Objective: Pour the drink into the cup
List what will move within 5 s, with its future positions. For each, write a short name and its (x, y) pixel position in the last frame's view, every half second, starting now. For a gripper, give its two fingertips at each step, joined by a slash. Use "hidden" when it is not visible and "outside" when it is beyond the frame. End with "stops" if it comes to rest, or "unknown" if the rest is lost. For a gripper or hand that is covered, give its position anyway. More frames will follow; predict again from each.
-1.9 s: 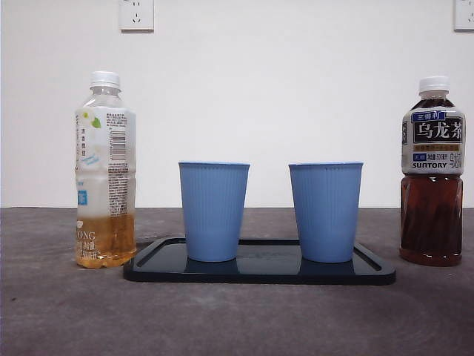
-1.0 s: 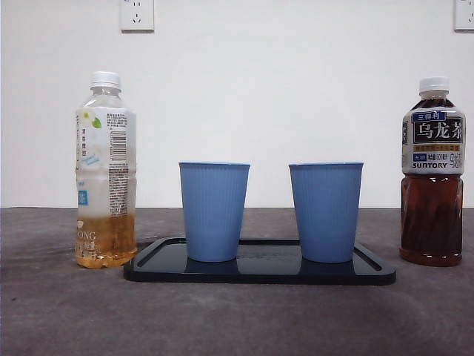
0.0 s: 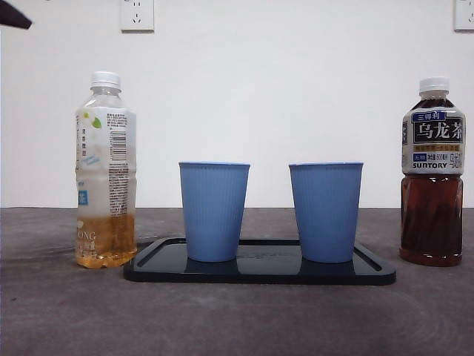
dark oolong tea bottle: (433, 177) (433, 177) (433, 177) (433, 177) (433, 177) (433, 177) (433, 177) (435, 177) (437, 177) (434, 124) (424, 116)
left gripper: (30, 26)/(49, 0) (21, 39)/(49, 0) (22, 49)/(57, 0) (24, 59)/(65, 4) (25, 59)/(66, 4) (26, 59)/(66, 4) (26, 59)/(66, 4) (26, 59)/(66, 4) (29, 77)/(70, 25) (42, 72)/(81, 18) (49, 67)/(87, 11)
right gripper: outside outside (439, 96)/(473, 111) (428, 122)/(473, 137) (411, 150)/(469, 164) (396, 170)/(459, 183) (387, 168)/(448, 182) (402, 171)/(443, 181) (404, 178)/(438, 178) (420, 146)/(444, 146) (428, 148)/(439, 141)

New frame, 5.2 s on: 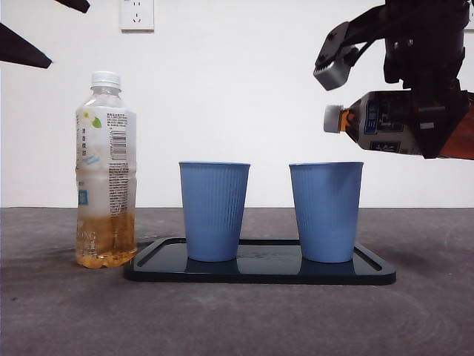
dark oolong tea bottle: (419, 124) (424, 122) (421, 116) (423, 106) (442, 88) (453, 131) (440, 168) (436, 177) stops
left gripper: (50, 65)/(88, 9) (48, 50)/(85, 0) (49, 47)/(84, 0) (49, 46)/(84, 0) (48, 51)/(84, 1) (48, 63)/(85, 7) (45, 70)/(85, 18) (40, 73)/(83, 24) (34, 87)/(81, 46) (43, 128)/(95, 103) (65, 150)/(116, 137)
right gripper: (430, 157)/(435, 146) (446, 153)/(442, 142) (442, 146)/(438, 136) (440, 136)/(441, 128) (438, 113)/(459, 114) (425, 132)/(462, 140) (405, 163)/(448, 169) (401, 160)/(452, 167) (412, 142)/(470, 149) outside outside

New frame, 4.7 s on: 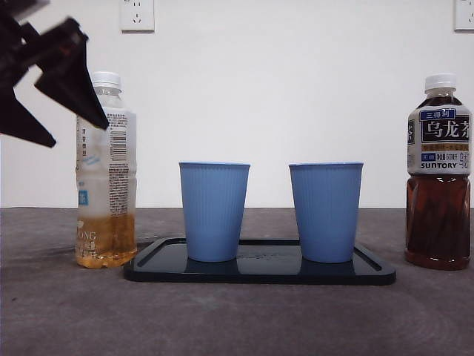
white-labelled yellow tea bottle: (106, 177) (106, 177) (106, 176) (102, 175) (78, 158) (63, 142) (73, 152) (76, 155) (73, 143) (75, 130) (84, 122)
left gripper: (54, 144)/(107, 126) (73, 154)/(121, 143) (90, 165)/(134, 160) (88, 160)/(130, 158) (76, 145)/(111, 147) (75, 133)/(99, 139) (89, 146)/(106, 157) (93, 158)/(101, 170) (89, 151)/(94, 163) (90, 141)/(94, 152) (103, 133)/(104, 144)

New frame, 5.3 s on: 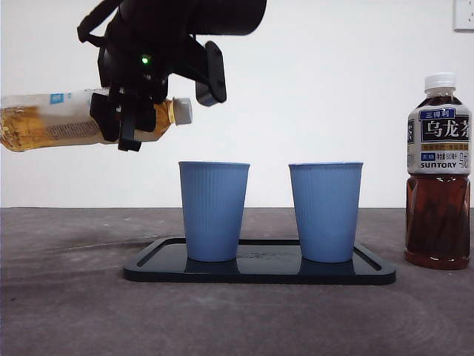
white-labelled yellow tea bottle: (89, 118) (92, 125) (93, 129) (97, 110) (91, 106) (91, 141) (95, 167) (96, 172) (92, 177) stops
left gripper: (110, 129)/(110, 142) (114, 135)/(112, 149) (116, 136)/(119, 149) (114, 104)/(132, 113) (97, 90)/(127, 96) (84, 128)/(120, 131) (84, 154)/(121, 155) (84, 158)/(121, 159) (70, 150)/(131, 151) (64, 133)/(122, 129) (34, 67)/(98, 52)

